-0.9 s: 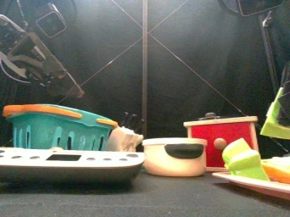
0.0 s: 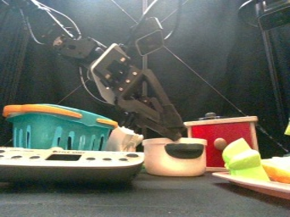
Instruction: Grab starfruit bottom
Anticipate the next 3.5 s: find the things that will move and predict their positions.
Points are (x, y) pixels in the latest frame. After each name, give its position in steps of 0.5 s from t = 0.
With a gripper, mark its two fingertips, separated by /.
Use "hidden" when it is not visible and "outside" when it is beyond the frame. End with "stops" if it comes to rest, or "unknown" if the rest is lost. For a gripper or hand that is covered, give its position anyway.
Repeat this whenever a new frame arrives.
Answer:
green starfruit piece: (244, 161) (244, 161) (244, 161) (245, 161) (245, 161) (246, 161) (244, 156) (241, 146)
robot's left gripper: (166, 115)/(160, 104) (194, 108)/(190, 93) (215, 124)/(220, 117) (219, 130)/(225, 127) (221, 134)/(222, 138) (228, 136)/(228, 146) (228, 138)/(228, 147) (213, 118)/(209, 121)

